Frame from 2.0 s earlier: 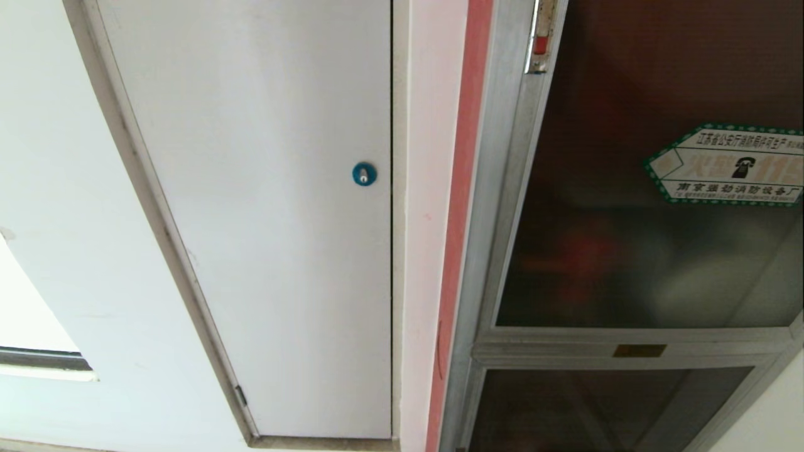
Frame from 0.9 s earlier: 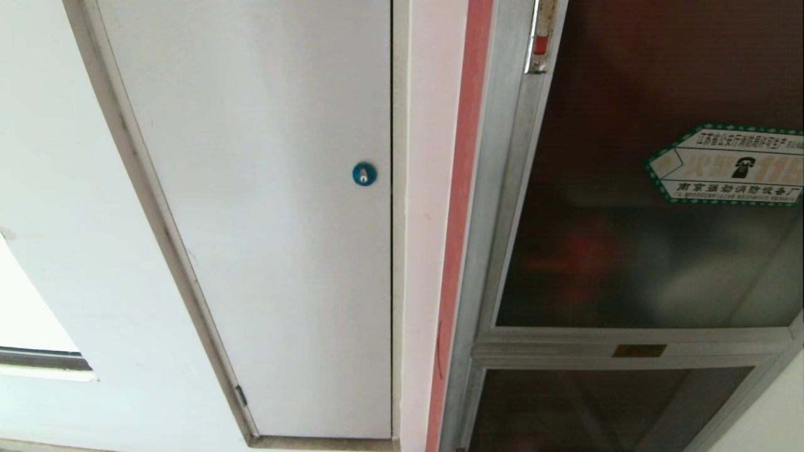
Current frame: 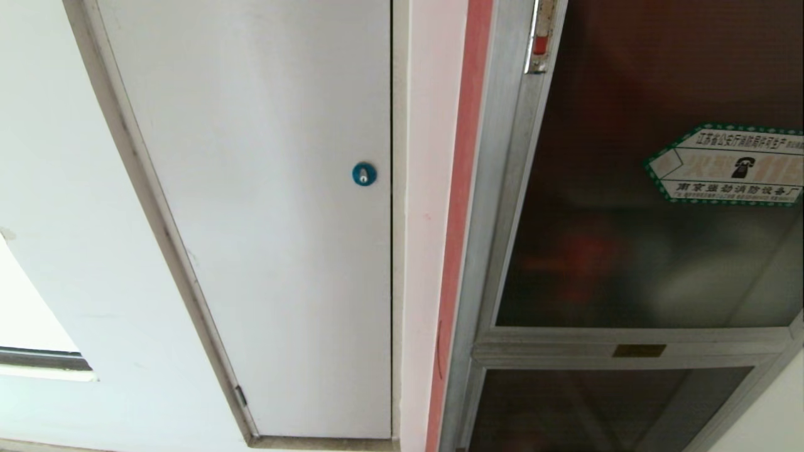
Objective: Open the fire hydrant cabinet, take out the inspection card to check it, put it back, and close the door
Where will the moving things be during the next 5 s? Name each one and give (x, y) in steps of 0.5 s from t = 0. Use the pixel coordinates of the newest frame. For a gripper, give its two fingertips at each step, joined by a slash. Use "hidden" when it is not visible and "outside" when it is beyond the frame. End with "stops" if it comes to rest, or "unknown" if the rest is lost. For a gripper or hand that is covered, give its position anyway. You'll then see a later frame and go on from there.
right gripper: outside outside (602, 69)/(605, 60) (586, 59)/(590, 52) (568, 48)/(571, 42) (551, 39)/(554, 34) (546, 46)/(547, 41) (543, 47)/(545, 42) (540, 48)/(542, 43) (534, 55)/(536, 50) (528, 60)/(531, 55)

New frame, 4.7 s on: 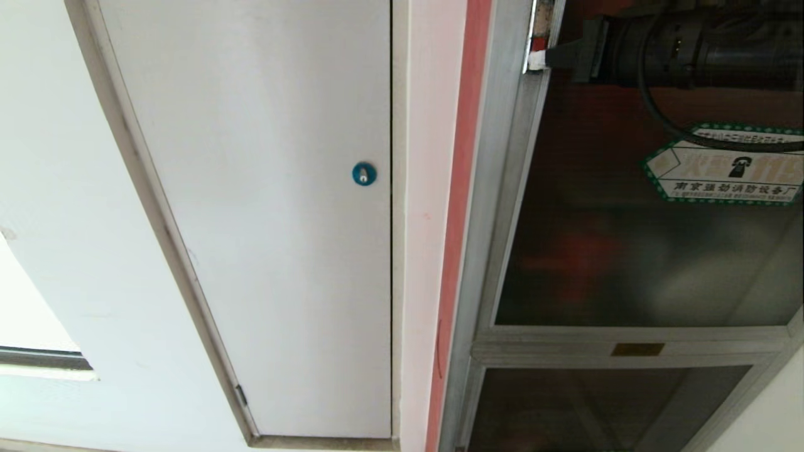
right gripper: (529, 62)/(531, 56) (528, 58)/(530, 53) (527, 57)/(529, 52) (539, 39)/(541, 34) (543, 51)/(546, 46) (545, 71)/(548, 66) (548, 92)/(550, 87) (540, 66)/(565, 61) (531, 44)/(581, 39) (521, 23)/(595, 19) (515, 24)/(591, 21)

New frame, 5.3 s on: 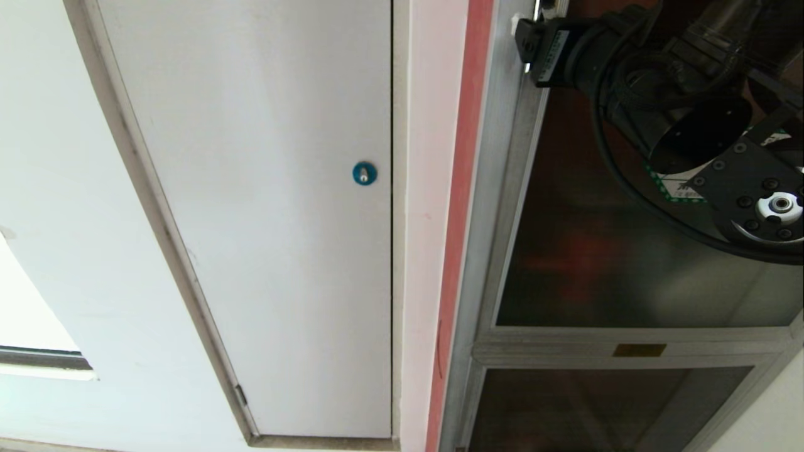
glass cabinet door with aluminium frame: (653, 177) (653, 177) (653, 177) (653, 177) (655, 182) (658, 186) (660, 189) stops
right gripper: (513, 24)/(588, 21) (525, 22)/(586, 20) (536, 17)/(569, 16) (544, 14)/(560, 13) (550, 12)/(566, 11) (560, 9)/(575, 8) (572, 6)/(587, 5) (583, 4)/(598, 3) (592, 3)/(608, 1) (594, 3)/(613, 1) (591, 4)/(649, 1)

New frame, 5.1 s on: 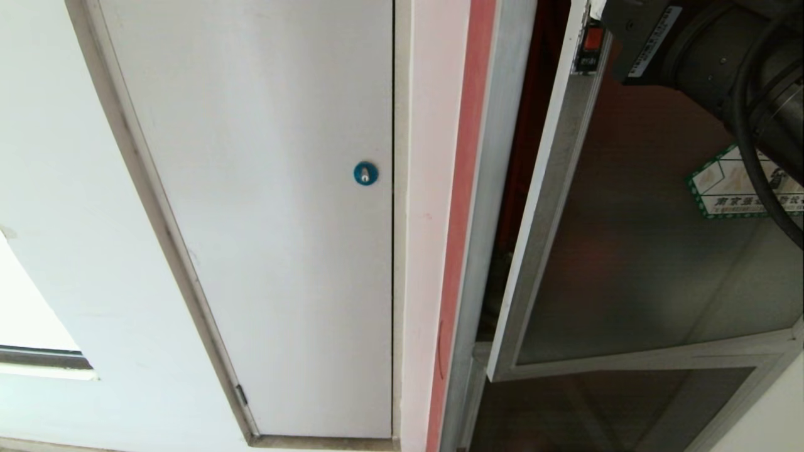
right gripper: (590, 4)/(655, 1) (588, 7)/(683, 6) (590, 23)/(697, 23) (648, 60)/(737, 58) outside outside outside outside outside outside outside

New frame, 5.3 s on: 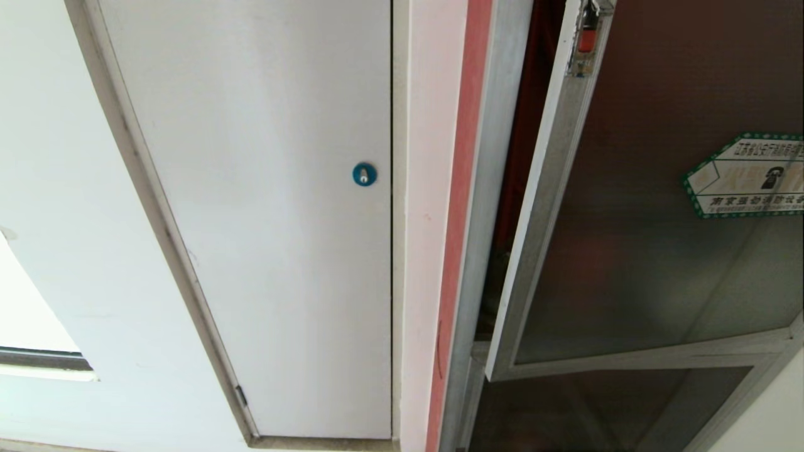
left gripper: outside outside outside outside outside outside (415, 227)/(415, 222) (476, 244)/(476, 239) (499, 246)/(498, 241) (506, 237)/(505, 232) (529, 235)/(528, 230)

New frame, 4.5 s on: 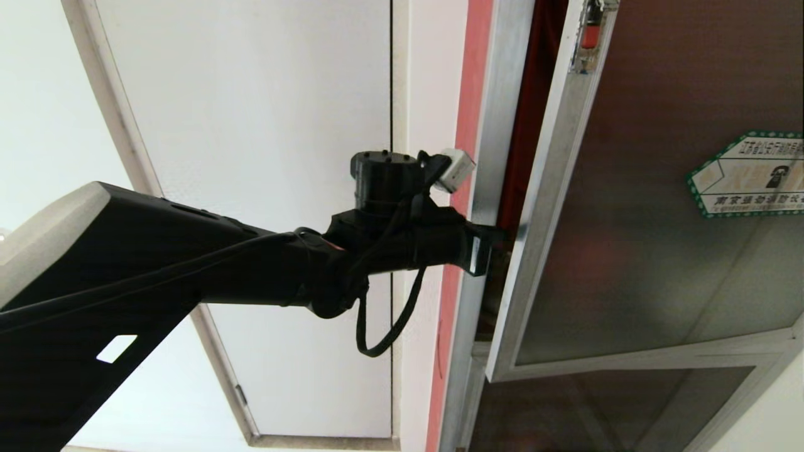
glass cabinet door with aluminium frame: (661, 190) (667, 196) (683, 216) (712, 281) (758, 379) (774, 399) (778, 406) (779, 409) (775, 401) stops
left gripper: (506, 236)/(505, 231) (531, 237)/(530, 232) (563, 263)/(561, 257) (621, 303)/(618, 296) (700, 357)/(694, 349) (749, 400)/(743, 390) (798, 440)/(797, 429) (803, 451)/(803, 450) (585, 340)/(583, 334) (364, 308)/(363, 303) (209, 299)/(207, 293)

